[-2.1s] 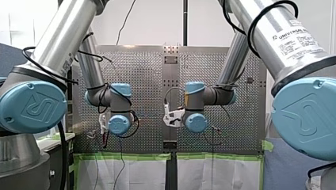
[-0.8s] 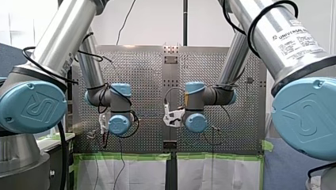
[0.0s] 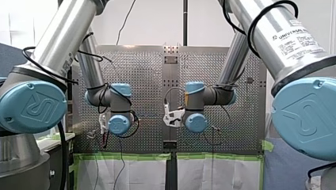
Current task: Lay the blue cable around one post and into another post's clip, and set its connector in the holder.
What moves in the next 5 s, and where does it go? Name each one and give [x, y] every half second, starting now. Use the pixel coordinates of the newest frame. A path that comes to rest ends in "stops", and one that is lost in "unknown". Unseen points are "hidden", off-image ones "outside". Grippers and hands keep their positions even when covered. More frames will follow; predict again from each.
blue cable: [123, 161] [123, 161] [122, 162] [122, 162] [122, 162] [120, 159] [115, 151] [110, 143] [106, 134] [101, 123] [97, 113]
robot's left gripper: [132, 116] [132, 116] [132, 119] [132, 120] [132, 120] [130, 118] [119, 117] [120, 104] [119, 85] [113, 77] [101, 62]
robot's right gripper: [182, 113] [182, 113] [182, 114] [182, 114] [185, 121] [182, 117] [179, 99] [175, 79] [172, 73] [169, 65] [162, 54]

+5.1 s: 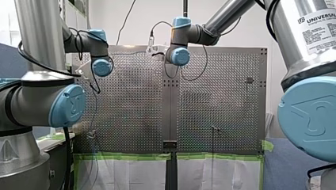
blue cable: [96, 111] [93, 106] [91, 100] [90, 98] [89, 98] [88, 99] [88, 101] [89, 103] [90, 105] [91, 106] [93, 107]
robot's left gripper: [100, 59] [94, 50] [95, 44] [93, 32] [92, 32] [91, 39] [92, 51] [92, 52] [93, 61] [93, 61] [96, 68]
robot's right gripper: [160, 52] [153, 51] [152, 44] [149, 38] [143, 40] [142, 43] [143, 44] [144, 51] [145, 53] [147, 55] [150, 59]

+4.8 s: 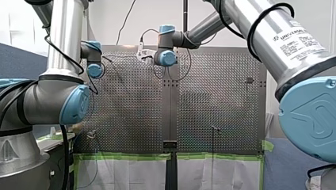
blue cable: [92, 107] [93, 108] [94, 107] [96, 104] [97, 101] [100, 96] [107, 92] [114, 93] [122, 99] [126, 103] [129, 106]
robot's left gripper: [95, 66] [97, 68] [98, 70] [102, 69] [101, 70] [102, 71] stops
robot's right gripper: [148, 58] [150, 64] [151, 68] [160, 74] [173, 78] [188, 74] [203, 79] [221, 91] [226, 107] [235, 121] [243, 135]

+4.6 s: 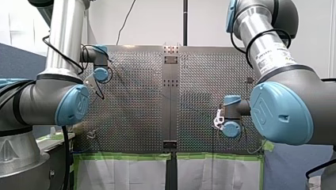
blue cable: [127, 104] [129, 107] [132, 109] [134, 111] [134, 110] [134, 109] [134, 108] [135, 108] [135, 107] [135, 105] [134, 103]
robot's left gripper: [104, 72] [105, 72] [107, 72] [108, 72] [105, 74] [105, 74] [106, 74] [106, 74] [100, 76] [88, 78] [84, 69]
robot's right gripper: [237, 123] [245, 138] [254, 153] [251, 148] [250, 142] [249, 127] [245, 124] [248, 130] stops

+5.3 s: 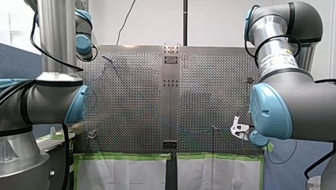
robot's left gripper: [88, 57] [90, 36] [98, 35] [102, 47] [105, 52] [102, 54] [98, 52] stops

